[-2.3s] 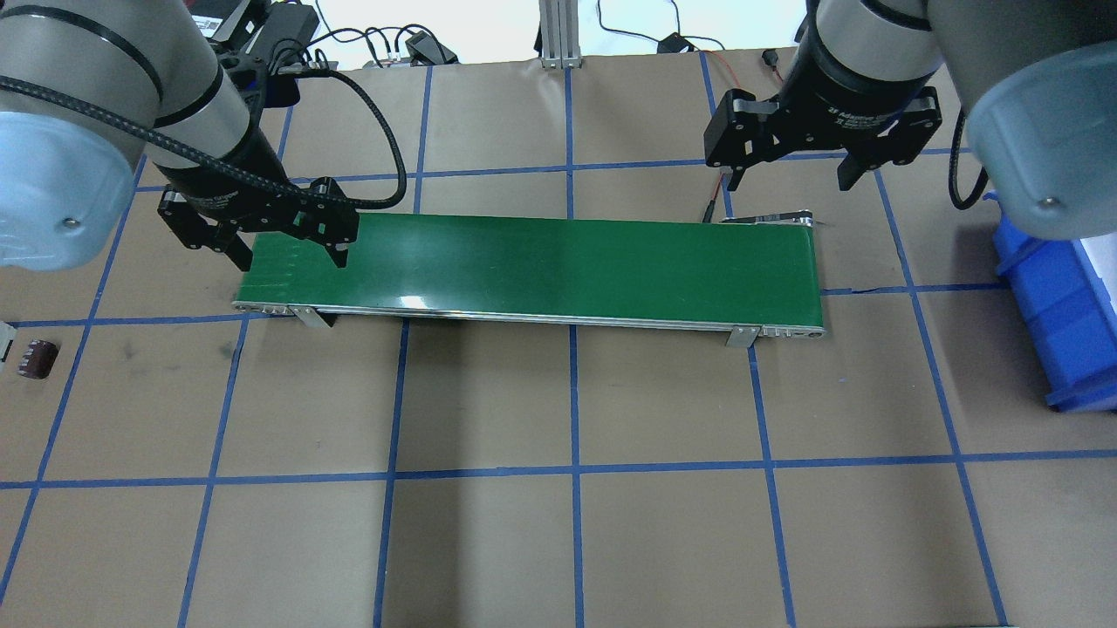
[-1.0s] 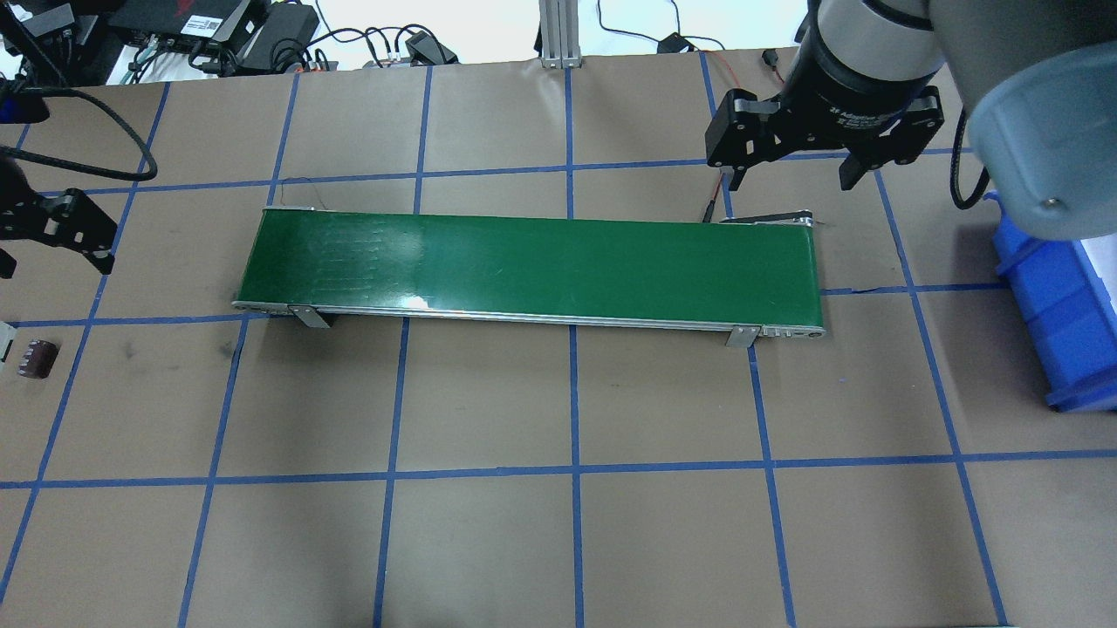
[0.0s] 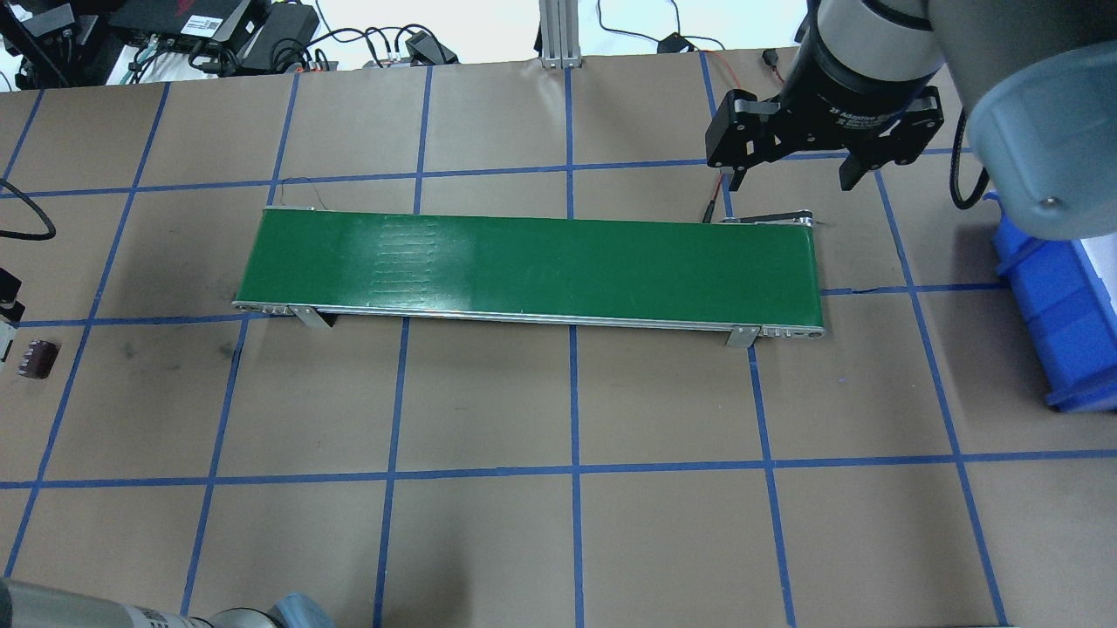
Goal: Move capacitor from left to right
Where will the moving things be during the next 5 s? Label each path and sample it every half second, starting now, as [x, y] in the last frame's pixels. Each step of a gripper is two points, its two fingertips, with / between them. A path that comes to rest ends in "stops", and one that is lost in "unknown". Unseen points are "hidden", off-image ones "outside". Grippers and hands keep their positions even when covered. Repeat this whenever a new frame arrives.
dark cylindrical capacitor: [38, 359] [38, 359] [38, 359] [38, 359] [38, 359] [38, 359] [38, 359] [38, 359] [38, 359] [38, 359] [80, 293]
robot's left gripper: outside/[11, 315] outside/[21, 342] outside/[44, 355] outside/[52, 359] [2, 352]/[57, 363] [9, 355]/[54, 365] [8, 358]/[51, 367] [8, 359]/[55, 369] [14, 362]/[56, 371] [21, 365]/[40, 369] [6, 318]/[29, 321]

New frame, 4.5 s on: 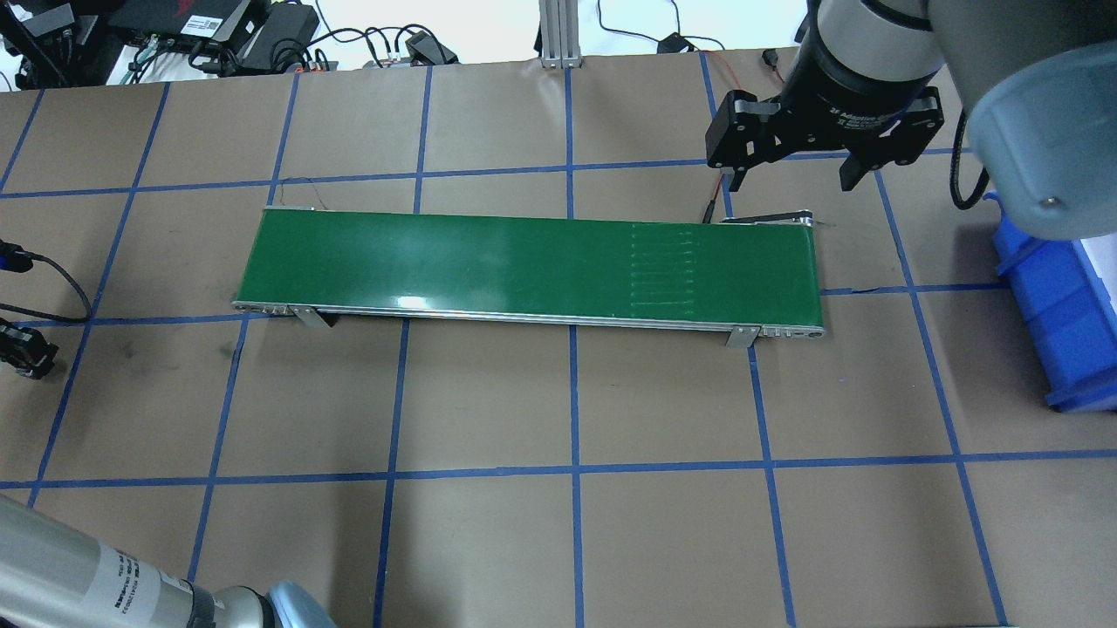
dark cylindrical capacitor: [38, 359] [81, 291] [134, 242] [211, 239] [283, 239] [302, 248] [345, 246] [368, 247] [395, 248] [427, 250] [457, 251]
robot's left gripper: [21, 366]/[40, 370] [8, 315]/[31, 319] [145, 234]/[170, 235] [228, 223]/[250, 221] [267, 241]/[288, 239] [277, 247]/[300, 245] [236, 216]/[302, 212] [198, 194]/[274, 190] [186, 208]/[265, 204] [178, 214]/[259, 211] [179, 214]/[259, 211]
robot's right gripper: [735, 182]/[838, 182] [735, 182]/[838, 182] [735, 183]/[837, 182] [735, 183]/[837, 182] [735, 183]/[837, 183] [735, 183]/[838, 182] [731, 185]/[831, 183] [695, 206]/[776, 203] [701, 242]/[768, 242] [698, 260]/[763, 260] [701, 270]/[764, 271]

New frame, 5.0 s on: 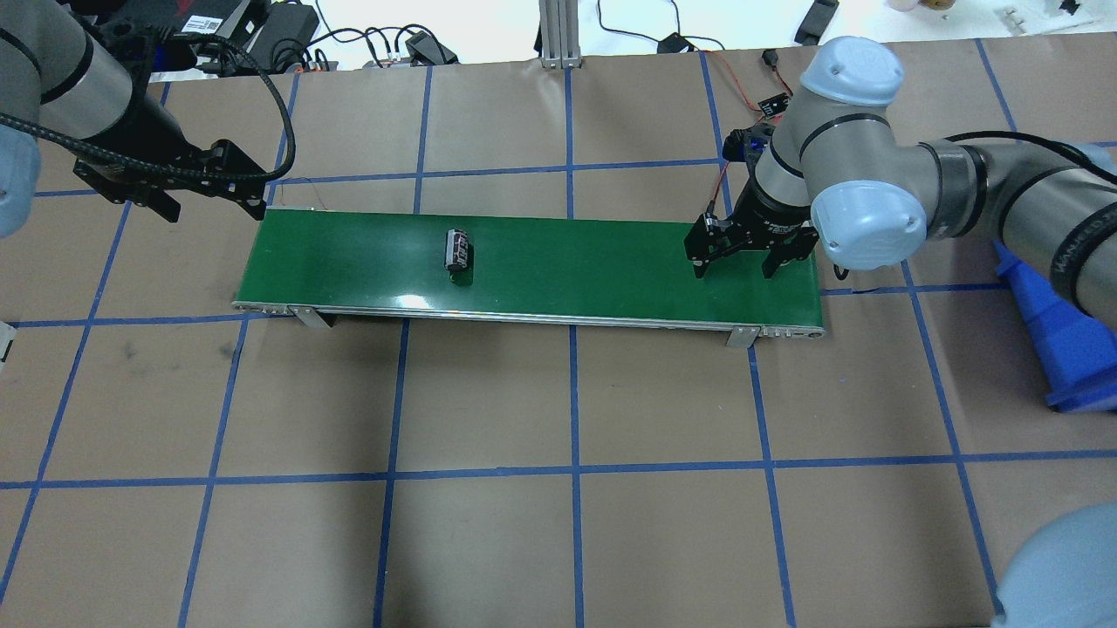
dark cylindrical capacitor: [457, 251] [487, 252] [513, 253] [545, 253] [572, 255] [599, 256] [632, 258] [666, 258] [697, 260] [730, 262] [810, 230]
robot's left gripper: [179, 214]/[259, 211] [171, 214]/[252, 214] [171, 216]/[252, 216] [156, 218]/[240, 219] [153, 218]/[237, 220] [157, 221]/[240, 224] stops
robot's right gripper: [701, 270]/[764, 271] [699, 270]/[762, 272] [698, 268]/[761, 270] [697, 267]/[760, 269] [688, 256]/[751, 259] [664, 260]/[728, 262] [651, 263]/[714, 266] [653, 271]/[715, 272] [673, 268]/[727, 264] [714, 266]/[740, 263] [801, 234]/[826, 231]

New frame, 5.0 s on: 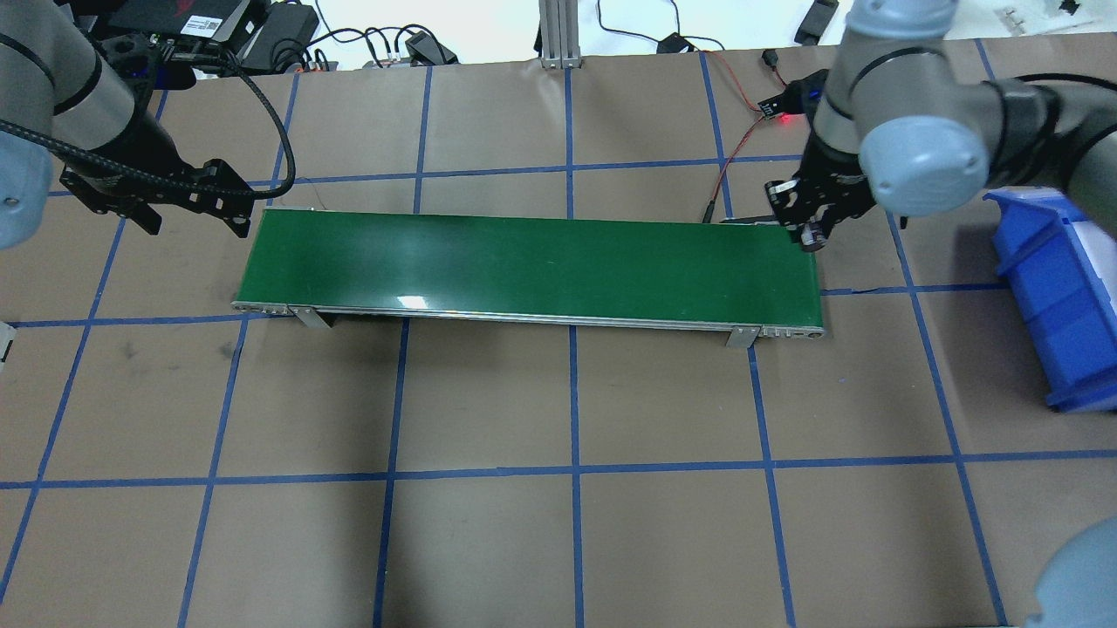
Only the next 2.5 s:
dark cylindrical capacitor: [810, 230] hidden hidden [1114, 288] stops
robot's right gripper: [801, 234]/[826, 231] [1012, 211]/[1039, 203] outside outside outside [1030, 228]/[1115, 211]

